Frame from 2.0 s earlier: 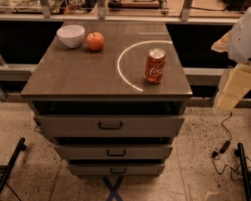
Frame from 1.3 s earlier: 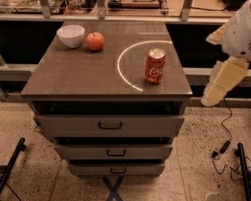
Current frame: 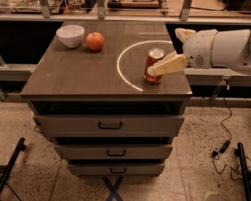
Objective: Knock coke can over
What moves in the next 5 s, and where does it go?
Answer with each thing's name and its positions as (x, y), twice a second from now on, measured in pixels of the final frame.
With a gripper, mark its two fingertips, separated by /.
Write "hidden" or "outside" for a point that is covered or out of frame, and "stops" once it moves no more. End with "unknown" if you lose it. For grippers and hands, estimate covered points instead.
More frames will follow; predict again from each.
red coke can: (155, 66) (155, 66) (155, 66) (156, 65) (156, 63) (155, 55) (156, 36) (162, 23) (166, 36) (140, 49) (116, 55)
robot gripper: (150, 71)/(177, 31) (147, 68)/(178, 36) (143, 69)/(175, 41) (142, 68)/(169, 45) (146, 62)/(159, 49) (146, 53)/(157, 39) (143, 35)/(156, 16) (150, 20)/(158, 7) (153, 36)/(160, 23) (133, 50)/(139, 38) (110, 56)/(116, 43)

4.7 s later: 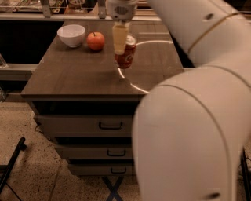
red coke can: (125, 51) (112, 56) (108, 58) (111, 59) (114, 58) (114, 58) (120, 56) (128, 54) (133, 51) (135, 56) (137, 59)
robot gripper: (119, 53)/(125, 40) (106, 57)/(111, 45) (101, 60)/(107, 47) (103, 61)/(108, 48) (104, 60)/(110, 47) (103, 60)/(110, 47) (110, 56)/(117, 44) (119, 50)/(124, 39) (123, 44)/(127, 34) (125, 46)/(130, 37) (127, 43)/(130, 39)

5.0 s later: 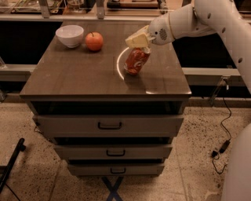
red coke can: (137, 59) (138, 59) (136, 60) (130, 62) (126, 63) (126, 63) (126, 63) (126, 63) (126, 63) (125, 62) (122, 58)
robot gripper: (127, 43)/(130, 39) (127, 43)/(130, 38) (124, 47)/(130, 37) (122, 52)/(134, 33) (124, 55)/(138, 30) (126, 59)/(140, 34) (128, 63)/(142, 37) (124, 79)/(138, 52) (121, 78)/(134, 56) (119, 72)/(129, 58) (115, 67)/(125, 54)

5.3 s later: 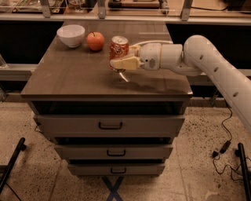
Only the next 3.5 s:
red coke can: (119, 54) (109, 38) (110, 39) (122, 47) (146, 51) (152, 62) (147, 79) (147, 79)
robot gripper: (112, 63)/(122, 50) (104, 49)/(112, 37) (108, 50)/(114, 37) (122, 57)/(125, 43) (147, 61)/(147, 46) (150, 70)/(152, 57) (143, 82)/(149, 69) (142, 82)/(149, 69)

